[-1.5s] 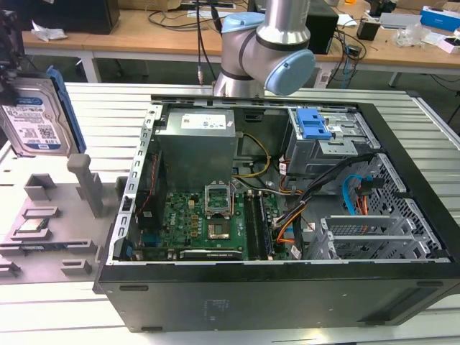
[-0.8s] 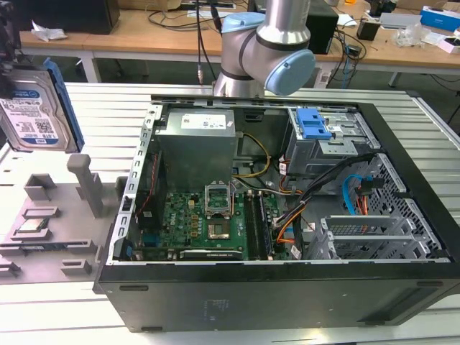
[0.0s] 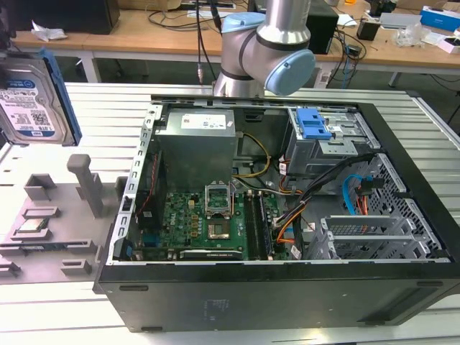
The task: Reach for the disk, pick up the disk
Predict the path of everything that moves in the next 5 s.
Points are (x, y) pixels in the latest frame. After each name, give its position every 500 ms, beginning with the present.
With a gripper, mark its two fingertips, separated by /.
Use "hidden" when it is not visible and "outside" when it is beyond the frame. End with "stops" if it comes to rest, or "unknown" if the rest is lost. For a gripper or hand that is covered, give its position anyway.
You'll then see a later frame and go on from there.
hard disk in blue caddy: (32, 98) (30, 94) (28, 89) (26, 85) (24, 80) (19, 69) (15, 58) (13, 50) (20, 49) (31, 50) (41, 50)

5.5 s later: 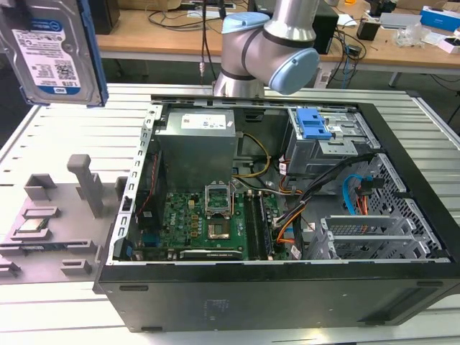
hard disk in blue caddy: (51, 50) (68, 51) (86, 52) (105, 52) (122, 53) (138, 53) (158, 54) (177, 54) (197, 54) (216, 55) (241, 55)
black two-finger gripper: (20, 29)/(27, 24) (42, 30)/(47, 25) (63, 31)/(68, 25) (85, 32)/(89, 26) (102, 32)/(106, 26) (120, 33)/(123, 27) (141, 33)/(143, 27) (161, 34)/(163, 28) (182, 35)/(183, 29) (203, 36)/(203, 29) (229, 37)/(228, 30)

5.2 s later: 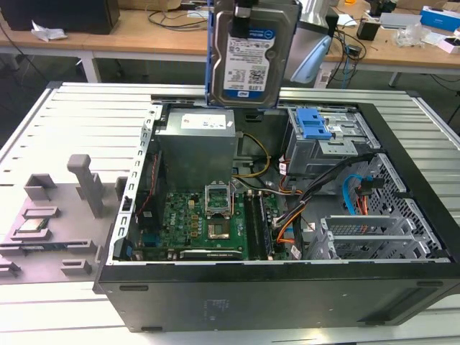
hard disk in blue caddy: (251, 55) (264, 56) (278, 56) (289, 56) (297, 57) (298, 59) (300, 62) (301, 65) (303, 69) (305, 72) (306, 75)
black two-finger gripper: (239, 37)/(238, 31) (254, 38)/(252, 31) (269, 38)/(266, 32) (281, 39)/(278, 33) (288, 40)/(285, 33) (290, 42)/(286, 35) (291, 45)/(288, 38) (293, 49)/(290, 42) (295, 53)/(291, 46) (296, 57)/(293, 49) (297, 60)/(294, 52)

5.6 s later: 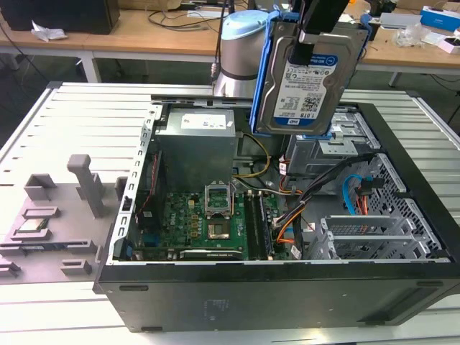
hard disk in blue caddy: (308, 79) (310, 83) (312, 88) (314, 92) (316, 95) (317, 98) (318, 101) (321, 105) (323, 109) (325, 113) (327, 116)
black two-finger gripper: (299, 64)/(295, 56) (301, 69)/(297, 60) (303, 73)/(299, 65) (305, 78)/(300, 69) (306, 81)/(302, 73) (308, 85)/(303, 76) (309, 89)/(305, 80) (311, 93)/(306, 83) (313, 97)/(308, 87) (315, 101)/(310, 91) (317, 106)/(312, 95)

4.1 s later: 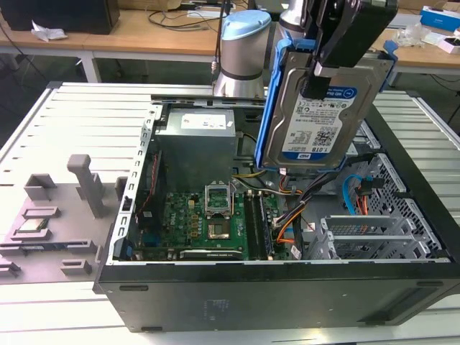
hard disk in blue caddy: (323, 110) (325, 114) (328, 117) (330, 121) (332, 126) (336, 133) (340, 140) (344, 148) (347, 156) (351, 158) (367, 159)
black two-finger gripper: (313, 98)/(308, 88) (315, 102)/(310, 92) (317, 106)/(312, 96) (319, 110)/(314, 99) (321, 116)/(316, 104) (324, 123)/(318, 112) (328, 132)/(322, 120) (332, 141)/(326, 129) (336, 151)/(329, 137) (340, 152)/(333, 139) (358, 153)/(350, 140)

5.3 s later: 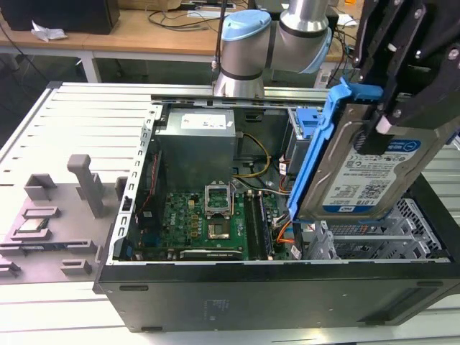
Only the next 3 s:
hard disk in blue caddy: (378, 159) (395, 159) (407, 160) (410, 161) (413, 163) (416, 164) (418, 165)
black two-finger gripper: (370, 154)/(362, 140) (391, 154)/(382, 141) (406, 155)/(396, 141) (411, 156)/(401, 143) (416, 158)/(406, 144) (421, 159)/(411, 146) (425, 160)/(415, 147)

